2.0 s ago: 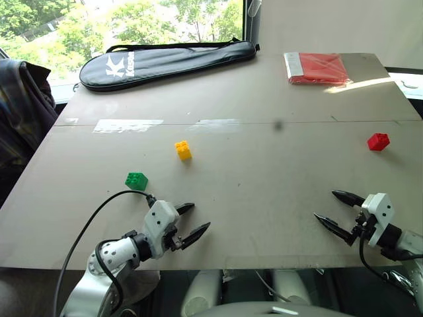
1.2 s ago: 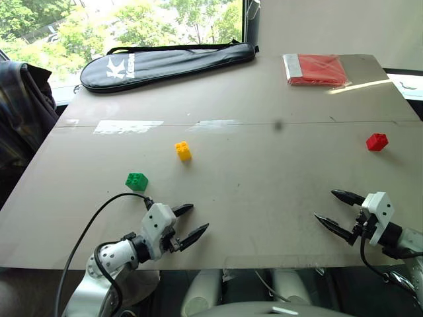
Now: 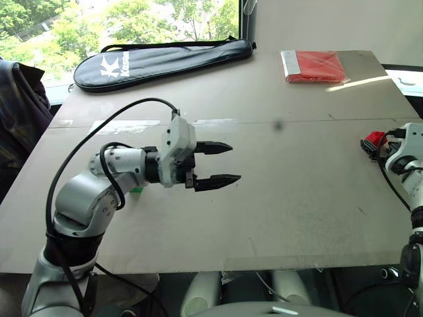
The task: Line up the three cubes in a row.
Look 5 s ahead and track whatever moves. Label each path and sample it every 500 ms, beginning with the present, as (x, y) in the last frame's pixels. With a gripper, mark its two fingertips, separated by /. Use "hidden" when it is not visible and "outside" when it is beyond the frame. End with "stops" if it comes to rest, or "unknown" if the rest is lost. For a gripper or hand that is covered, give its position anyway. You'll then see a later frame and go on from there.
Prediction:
red cube: (376, 139) (376, 138) (329, 158) (309, 187) (306, 186) (309, 187) (310, 187) stops
green cube: (134, 184) (131, 186) hidden hidden hidden (135, 182) (135, 182) (135, 182) (136, 182) (139, 181) (147, 179)
yellow cube: hidden hidden hidden (176, 152) (179, 151) (181, 151) (182, 151) (182, 151) (182, 151) (184, 150) (187, 150)
left gripper: (233, 149)/(241, 176) (232, 147)/(241, 175) (230, 160)/(237, 192) (230, 181)/(232, 214) (224, 181)/(229, 213) (213, 173)/(226, 198) (181, 167)/(202, 182) (154, 174)/(178, 184) (128, 182)/(154, 186) (127, 184)/(150, 187) (141, 181)/(156, 183)
right gripper: (390, 137)/(361, 141) (381, 137)/(367, 139) (330, 152)/(318, 164) (304, 178)/(302, 196) (304, 172)/(303, 194) (315, 161)/(315, 191) (325, 159)/(324, 193) (327, 162)/(328, 199) (330, 166)/(332, 205) stops

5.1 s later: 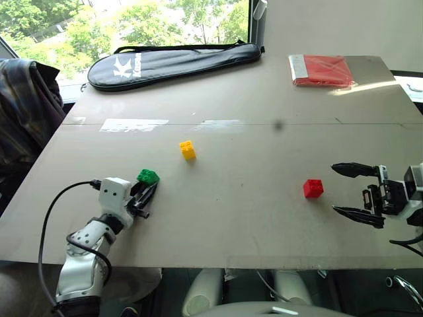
green cube: (148, 178) (242, 181) (276, 186) stops
yellow cube: (188, 150) (188, 150) (182, 151) (182, 151) (182, 151) (182, 151) hidden (187, 149) (188, 149) (189, 149) (206, 156)
left gripper: (143, 180)/(157, 182) (241, 177)/(244, 191) (274, 181)/(276, 194) (275, 179)/(276, 194) (275, 177)/(277, 202) (273, 171)/(274, 199) (242, 148)/(250, 173) (153, 145)/(183, 147) (165, 146)/(190, 148) (177, 148)/(198, 148) (201, 154)/(216, 158)
right gripper: (331, 166)/(332, 207) (339, 174)/(339, 212) (348, 183)/(344, 221) (348, 183)/(344, 220) (349, 183)/(345, 219) (349, 182)/(345, 218) (346, 172)/(341, 207) (346, 152)/(336, 183) (346, 154)/(335, 185) stops

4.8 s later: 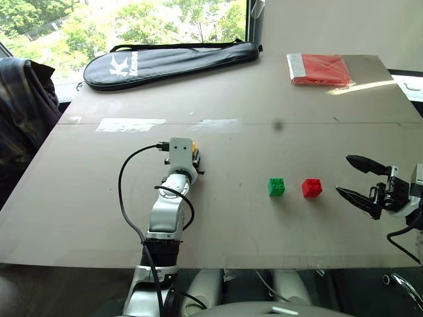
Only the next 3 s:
yellow cube: (189, 149) (232, 166) (246, 187) stops
left gripper: (182, 148)/(198, 149) (231, 163)/(243, 171) (249, 180)/(254, 196) (248, 181)/(254, 198) (251, 179)/(254, 200) (232, 179)/(234, 203) (215, 182)/(219, 206)
right gripper: (346, 157)/(335, 186) (345, 157)/(334, 187) (345, 169)/(338, 201) (345, 172)/(338, 205) (346, 175)/(339, 208) (350, 177)/(343, 210) (353, 180)/(346, 212)

